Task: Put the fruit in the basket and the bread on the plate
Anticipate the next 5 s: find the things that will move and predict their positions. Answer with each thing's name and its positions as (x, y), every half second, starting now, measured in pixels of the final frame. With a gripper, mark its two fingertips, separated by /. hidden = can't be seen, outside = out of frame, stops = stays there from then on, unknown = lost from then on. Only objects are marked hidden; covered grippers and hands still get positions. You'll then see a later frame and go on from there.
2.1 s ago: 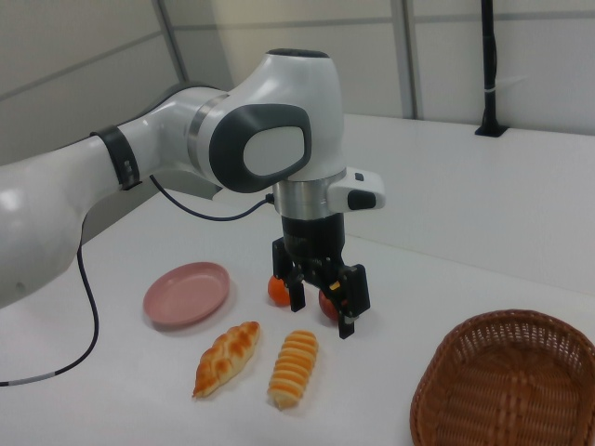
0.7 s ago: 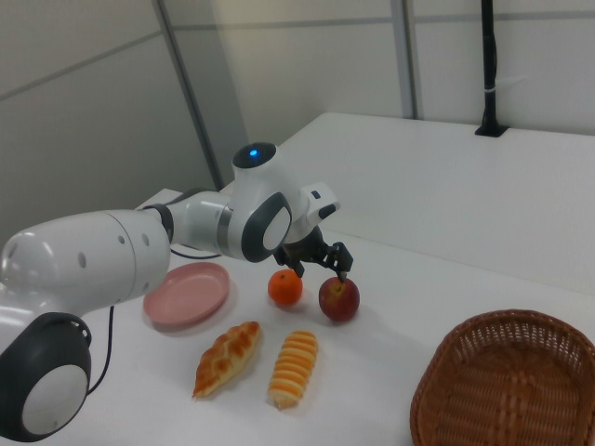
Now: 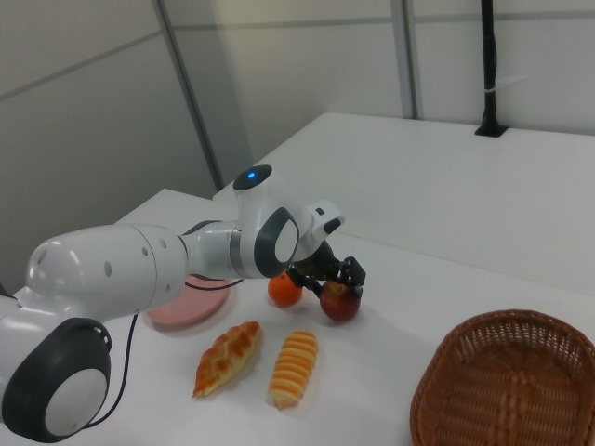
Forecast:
red apple: (340, 300) (410, 340) (479, 380) (494, 396) (495, 406) stops
striped bread roll: (293, 369) (293, 369) (293, 369) (293, 369) (293, 369) (292, 369) (291, 369) (262, 337) (212, 281) (180, 279) (164, 287)
gripper: (359, 295)/(325, 295) (404, 271)/(371, 258) (515, 379)/(475, 352) (520, 401)/(476, 374) (442, 340)/(400, 317) (326, 331)/(288, 324) (319, 354)/(283, 353) (309, 345)/(293, 345) (232, 265)/(222, 266) (164, 268)/(156, 269) (191, 263)/(164, 266)

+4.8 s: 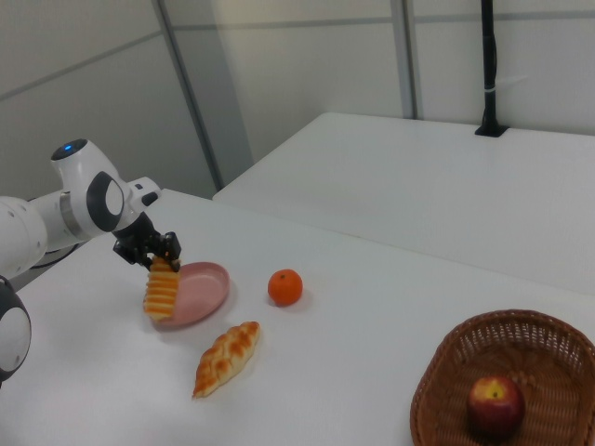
red apple: (496, 406) (496, 406) (496, 406) (496, 406) (496, 406) (496, 406) (490, 408) (484, 410) (486, 413) stops
striped bread roll: (163, 286) (168, 288) (173, 291) stops
orange tangerine: (285, 287) (285, 287) (285, 287) (292, 283) (309, 274) (325, 265) (426, 321) (531, 383) (503, 375) (494, 373) (495, 373)
gripper: (179, 267)/(158, 269) (206, 254)/(174, 255) (284, 251)/(251, 248) (303, 281)/(270, 280) (308, 293)/(279, 295) (329, 279)/(303, 275) (483, 316)/(453, 295) (547, 408)/(511, 381) (532, 381)/(491, 347) (349, 335)/(309, 320) (253, 347)/(213, 345)

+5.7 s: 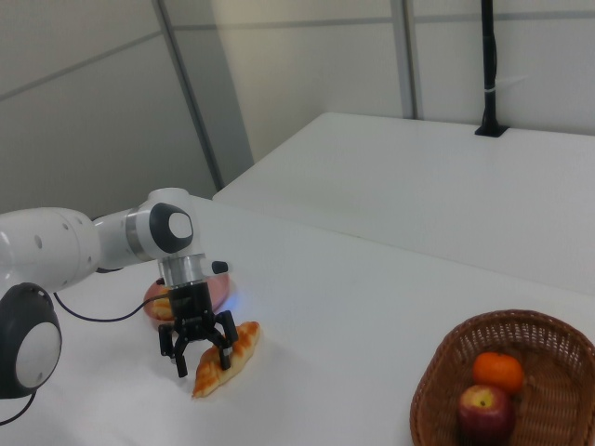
braided golden bread: (226, 359) (227, 346) (229, 333) (231, 320) (217, 310) (204, 299) (196, 294) stops
gripper: (227, 369)/(187, 376) (222, 372)/(200, 376) (217, 370)/(210, 371) (215, 337)/(208, 339) (176, 288)/(170, 290) (184, 286)/(166, 291) (211, 253)/(176, 252) (292, 260)/(258, 244) (346, 291)/(306, 270) (348, 292)/(306, 273) (352, 297)/(308, 275)

